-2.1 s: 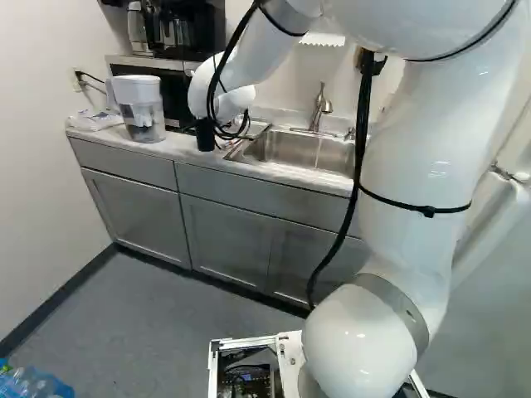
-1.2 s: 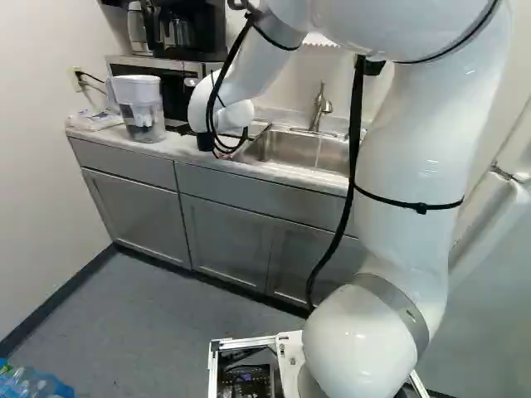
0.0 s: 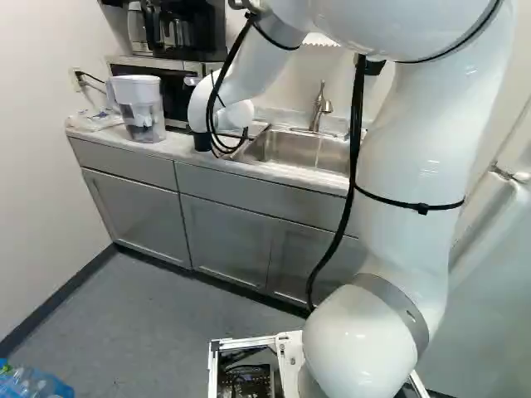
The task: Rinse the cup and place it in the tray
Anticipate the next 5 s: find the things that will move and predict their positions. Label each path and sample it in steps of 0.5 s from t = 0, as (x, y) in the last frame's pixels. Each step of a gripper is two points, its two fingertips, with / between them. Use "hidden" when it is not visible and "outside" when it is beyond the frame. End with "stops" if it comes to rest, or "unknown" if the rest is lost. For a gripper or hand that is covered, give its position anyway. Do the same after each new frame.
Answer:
white cup: (225, 127) (227, 123) (237, 117) (251, 111) (263, 104) (275, 98) (288, 96) (300, 94) (309, 99) (312, 104) (312, 110)
robot gripper: (213, 125)/(236, 129) (216, 120)/(239, 124) (226, 114)/(249, 117) (239, 108)/(262, 111) (251, 100)/(275, 104) (264, 95)/(287, 98) (276, 92)/(300, 96) (289, 90)/(312, 94) (298, 96)/(321, 99) (300, 101)/(323, 104) (301, 107)/(324, 110)

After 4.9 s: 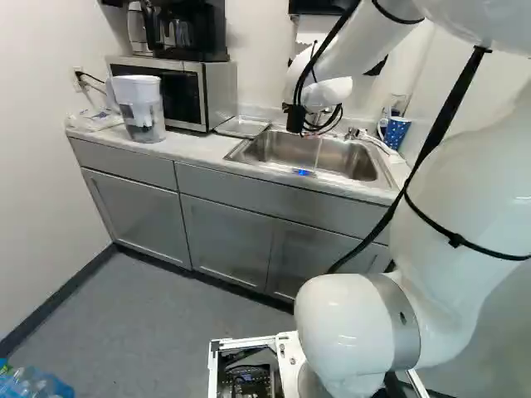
white cup: (312, 109) (314, 115) (315, 120) (316, 125) (317, 130) (319, 134) hidden hidden hidden hidden hidden
robot gripper: (300, 105)/(324, 109) (302, 112)/(325, 115) (304, 117)/(327, 120) (304, 121)/(328, 125) (305, 127)/(328, 130) (308, 131)/(331, 134) (314, 132)/(337, 135) stops

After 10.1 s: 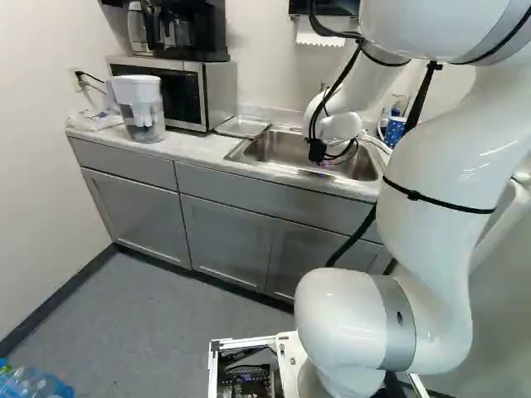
white cup: hidden hidden (316, 135) (311, 134) (303, 129) (296, 120) (295, 113) (294, 107) (294, 101) stops
robot gripper: (317, 132)/(340, 135) (312, 132)/(335, 135) (307, 132)/(330, 135) (300, 131)/(323, 134) (291, 125)/(314, 129) (284, 117)/(307, 120) (283, 110)/(306, 113) (283, 103)/(306, 107) (282, 97)/(305, 101) (283, 94)/(305, 100) (284, 92)/(304, 102)

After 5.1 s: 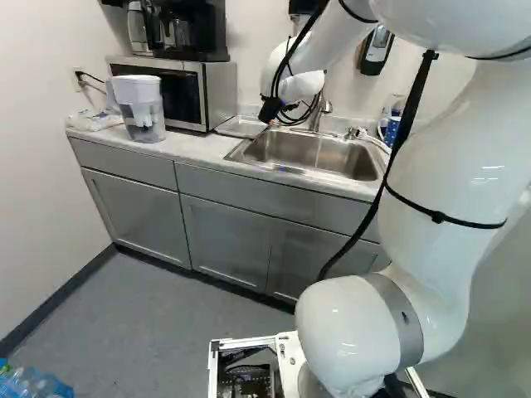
robot gripper: (285, 91)/(304, 103) (289, 88)/(301, 106) (294, 87)/(297, 108) (299, 88)/(293, 109) (303, 91)/(289, 107) (307, 95)/(287, 105) (308, 100)/(285, 101) stops

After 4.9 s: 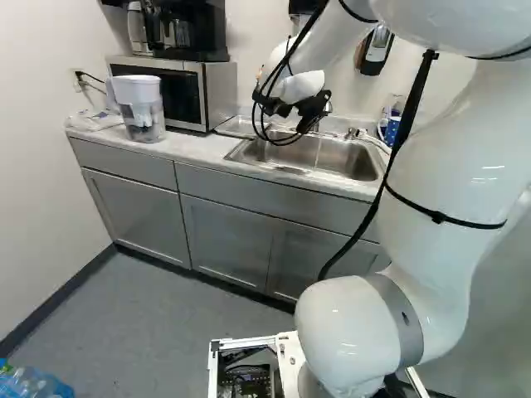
robot gripper: (308, 103)/(285, 99) (308, 103)/(285, 99) (307, 98)/(286, 102) (305, 93)/(288, 106) (301, 89)/(291, 109) (296, 87)/(295, 108) (290, 88)/(299, 106) (285, 90)/(303, 104) (284, 92)/(304, 102) stops

